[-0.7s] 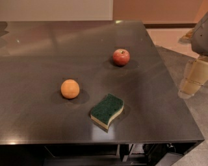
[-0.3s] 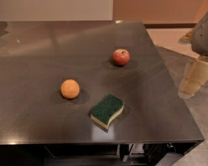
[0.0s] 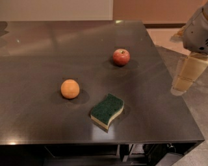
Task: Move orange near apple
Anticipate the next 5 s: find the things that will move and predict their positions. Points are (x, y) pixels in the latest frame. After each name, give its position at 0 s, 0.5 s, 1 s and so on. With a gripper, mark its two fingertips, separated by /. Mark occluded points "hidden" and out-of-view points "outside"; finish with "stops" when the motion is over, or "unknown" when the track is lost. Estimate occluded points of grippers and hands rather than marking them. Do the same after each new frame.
orange: (70, 89) (70, 89) (70, 89) (70, 89) (70, 89) (70, 89) (70, 89) (71, 88) (71, 88) (73, 85) (84, 74)
robot gripper: (176, 93)/(172, 40) (154, 87)/(149, 38) (130, 84)/(124, 37) (109, 84)/(101, 40) (96, 89)/(88, 48) (86, 95)/(78, 57) (79, 102)/(72, 66) (77, 100)/(71, 71) (74, 98)/(69, 77) (75, 94)/(71, 77) (85, 83)/(82, 67)

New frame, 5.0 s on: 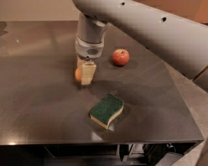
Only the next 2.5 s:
orange: (84, 74) (92, 66) (96, 61) (100, 60) (102, 59) (102, 59)
robot gripper: (85, 83)/(82, 67) (93, 74)/(90, 60) (97, 68)/(94, 54) (100, 66)/(98, 53) (102, 65)/(100, 53) (103, 65)/(101, 53)

